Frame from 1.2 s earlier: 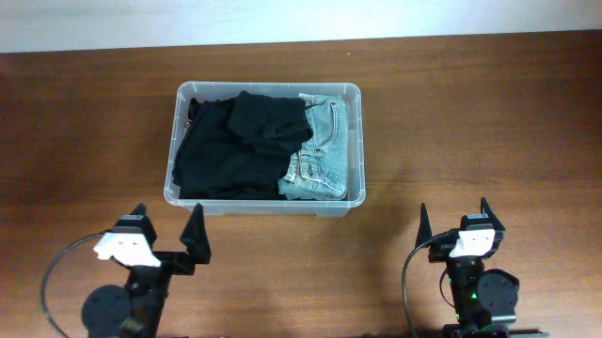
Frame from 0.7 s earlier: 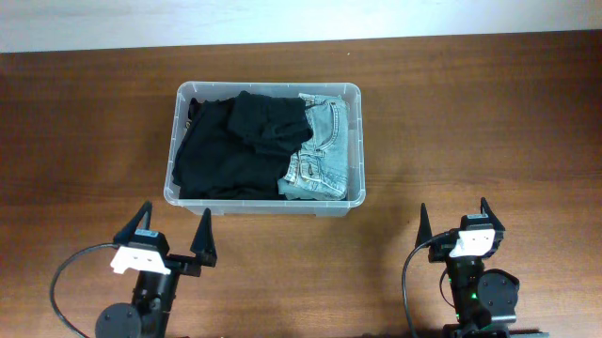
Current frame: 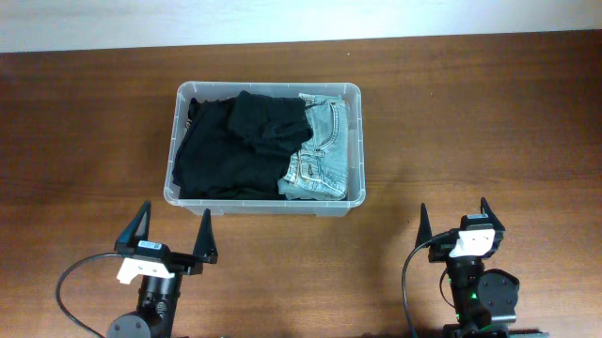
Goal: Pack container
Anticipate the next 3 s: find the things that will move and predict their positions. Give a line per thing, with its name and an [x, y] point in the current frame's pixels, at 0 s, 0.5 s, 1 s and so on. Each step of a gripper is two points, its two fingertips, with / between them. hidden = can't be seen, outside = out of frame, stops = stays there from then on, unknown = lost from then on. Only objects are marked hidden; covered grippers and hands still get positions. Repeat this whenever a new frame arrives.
left gripper: [149, 200]/[207, 208] [152, 205]/[209, 208] [154, 213]/[208, 213] stops

